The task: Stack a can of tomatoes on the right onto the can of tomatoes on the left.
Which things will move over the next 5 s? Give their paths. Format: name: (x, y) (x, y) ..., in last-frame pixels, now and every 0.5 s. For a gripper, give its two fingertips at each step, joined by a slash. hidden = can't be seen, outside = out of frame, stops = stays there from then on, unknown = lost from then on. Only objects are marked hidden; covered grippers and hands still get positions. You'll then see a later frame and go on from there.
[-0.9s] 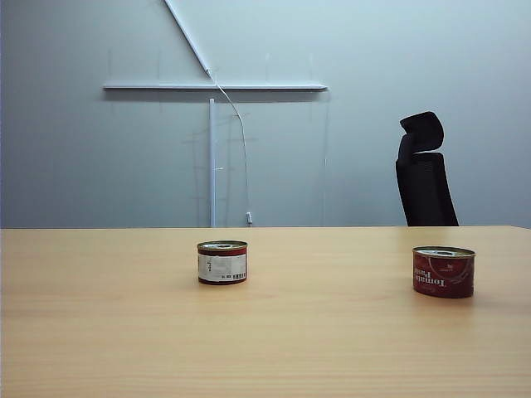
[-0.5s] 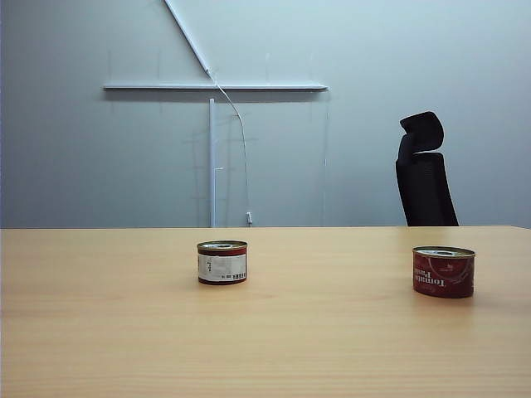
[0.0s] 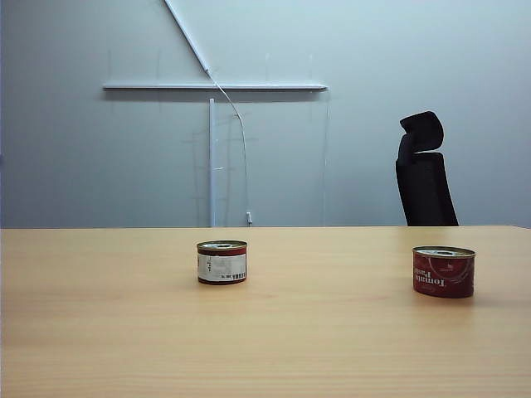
red tomato paste can: (443, 272) (443, 272) (443, 272) (419, 251) (339, 200) (240, 190) (231, 209) (224, 224) (223, 227) stops
robot's left gripper: outside (52, 220)/(52, 220) (52, 220)/(52, 220) (52, 220)/(52, 220) (46, 218)/(46, 218) (16, 201)/(16, 201) (16, 198)/(16, 198) (16, 198)/(16, 198) (16, 198)/(16, 198) (11, 195)/(11, 195) outside
robot's right gripper: outside outside (432, 209)/(489, 211) (418, 279)/(475, 277) (325, 196)/(353, 203) (217, 193)/(248, 198) (196, 224)/(229, 226) (202, 229)/(235, 229) (196, 230)/(241, 229) (180, 133)/(235, 150) outside

